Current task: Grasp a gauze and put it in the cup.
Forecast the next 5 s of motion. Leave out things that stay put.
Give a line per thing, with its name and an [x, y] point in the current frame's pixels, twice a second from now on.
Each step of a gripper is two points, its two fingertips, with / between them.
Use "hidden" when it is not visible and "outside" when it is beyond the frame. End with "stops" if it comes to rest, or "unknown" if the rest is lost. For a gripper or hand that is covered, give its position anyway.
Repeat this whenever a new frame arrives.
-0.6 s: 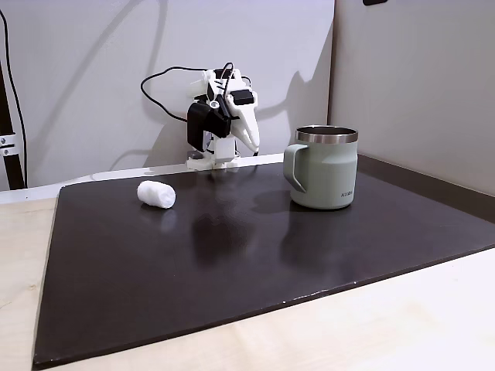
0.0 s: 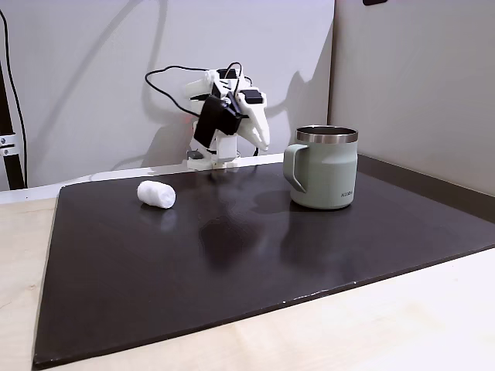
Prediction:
white gauze roll: [156, 194] [156, 194] [156, 194] [156, 194] [156, 194] [156, 194] [156, 194] [162, 192] [169, 188] [172, 142] [186, 100]
white robot gripper: [268, 148]/[264, 150] [263, 131]/[259, 132] [258, 114]/[254, 114] [216, 121]/[223, 122] [174, 127]/[192, 130] [147, 156]/[172, 155] [146, 192]/[171, 181] [150, 202]/[168, 189] [159, 198]/[168, 189] [162, 152]/[172, 145] [173, 110]/[185, 104]

